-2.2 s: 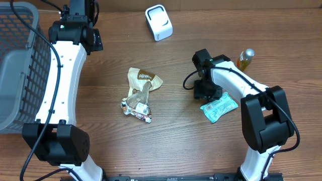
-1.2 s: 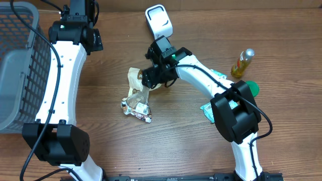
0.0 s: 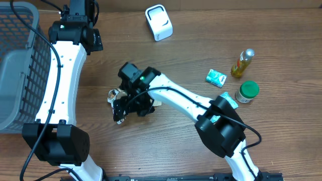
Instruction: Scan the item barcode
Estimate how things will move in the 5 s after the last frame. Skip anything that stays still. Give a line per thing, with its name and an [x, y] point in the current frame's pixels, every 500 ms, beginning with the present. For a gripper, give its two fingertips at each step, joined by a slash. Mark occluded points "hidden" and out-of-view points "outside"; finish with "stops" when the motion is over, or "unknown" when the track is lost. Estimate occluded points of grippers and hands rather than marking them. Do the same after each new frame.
beige and brown snack pouch: [134, 100] [134, 100] [134, 100] [134, 100] [134, 100] [138, 98] [150, 86] [144, 54] [145, 21] [158, 1] [155, 2]
robot's right gripper: [117, 119]/[138, 115] [141, 80]/[164, 77] [140, 78]/[163, 76] [136, 92]/[157, 88] [135, 93]/[155, 88] [144, 97]/[155, 96] [161, 81]/[162, 81] [155, 70]/[155, 70] [160, 12]/[160, 12] outside outside

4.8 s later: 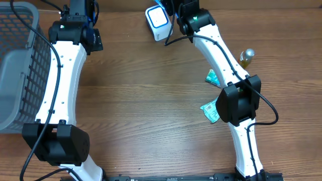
beige and brown snack pouch: [158, 1] [150, 2] [149, 3] [149, 4] [149, 5] [154, 34] [160, 63] [165, 81] [169, 82] [173, 83] [179, 84]
robot's right gripper: outside [158, 8]/[158, 8] [154, 16]/[154, 16] [149, 14]/[149, 14] [149, 18]/[149, 18] [153, 30]/[153, 30] [167, 72]/[167, 72] [165, 91]/[166, 91] [182, 75]/[190, 74] [172, 61]/[188, 60] [170, 85]/[183, 84]

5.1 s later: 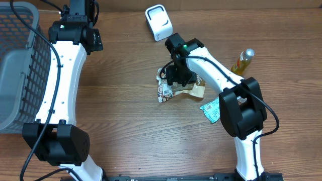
beige and brown snack pouch: [180, 84] [182, 84] [185, 85] stops
robot's right gripper: [172, 85]/[186, 83] [171, 88]/[182, 86] [175, 94]/[189, 92] [169, 71]/[191, 68] [170, 68]/[193, 66] stops

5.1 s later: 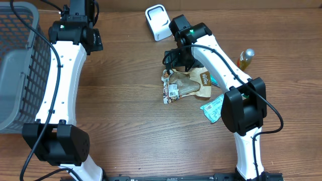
robot's right gripper: [170, 68]/[193, 66] [170, 68]/[193, 66] [170, 68]/[193, 66] [170, 68]/[193, 66] [170, 68]/[193, 66] [170, 64]/[193, 63] [194, 46]/[226, 43] [243, 106]/[278, 101] [252, 107]/[283, 107] [247, 104]/[281, 95] [223, 103]/[249, 97]

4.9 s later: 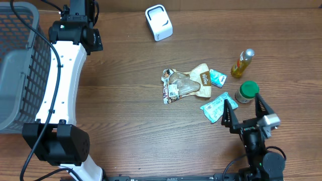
robot's left gripper: [61, 48]/[89, 43] [61, 48]/[89, 43] [61, 48]/[89, 43] [61, 48]/[89, 43] [75, 41]/[105, 38] [63, 53]/[99, 48] [66, 109]/[97, 104] [43, 94]/[76, 87] [51, 103]/[84, 101] [73, 102]/[100, 98] [81, 107]/[107, 105]
robot's right gripper: [227, 100]/[255, 94] [221, 104]/[247, 100] stops

